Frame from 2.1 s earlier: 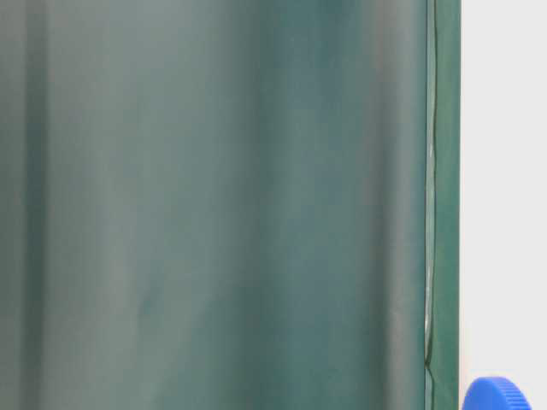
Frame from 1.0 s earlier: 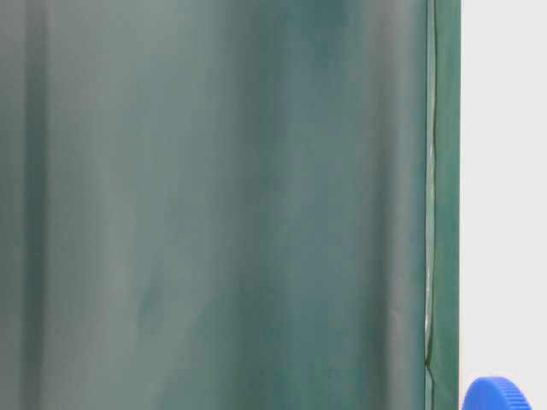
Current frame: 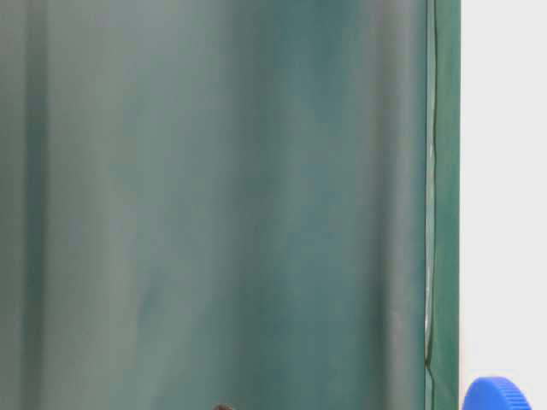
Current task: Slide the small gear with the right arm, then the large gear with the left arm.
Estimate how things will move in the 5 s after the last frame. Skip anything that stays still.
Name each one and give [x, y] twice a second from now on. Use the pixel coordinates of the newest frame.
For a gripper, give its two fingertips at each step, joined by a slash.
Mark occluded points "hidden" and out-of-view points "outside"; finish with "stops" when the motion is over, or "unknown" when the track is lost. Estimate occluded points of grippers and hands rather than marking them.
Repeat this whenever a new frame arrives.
small blue gear: hidden hidden hidden hidden [503, 58] [506, 181] [510, 303] [510, 301] [509, 266] [509, 231] [501, 42]
right gripper: outside outside outside outside [478, 56]/[476, 61] [481, 179]/[479, 185] [484, 301]/[481, 308] [484, 298]/[482, 306] [483, 263]/[481, 270] [483, 228]/[480, 234] [477, 40]/[475, 44]

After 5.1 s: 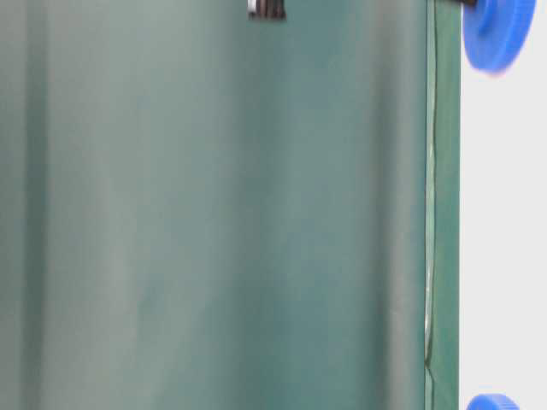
large blue gear: [497, 408] [497, 408] [497, 408] [497, 408] [497, 408] [497, 408] [497, 408] [498, 408] [499, 408] [500, 408] [501, 375]

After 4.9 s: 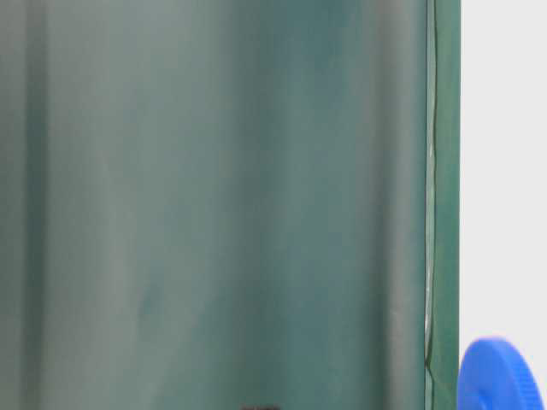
large blue gear: [501, 408] [503, 239] [508, 67] [508, 52] [508, 49] [505, 138] [503, 293] [502, 400] [501, 408] stops
left gripper: outside [478, 243]/[476, 237] [480, 68]/[479, 62] [481, 50]/[479, 43] [481, 46]/[479, 39] [478, 137]/[476, 131] [477, 297]/[475, 291] [480, 401]/[478, 394] outside outside outside

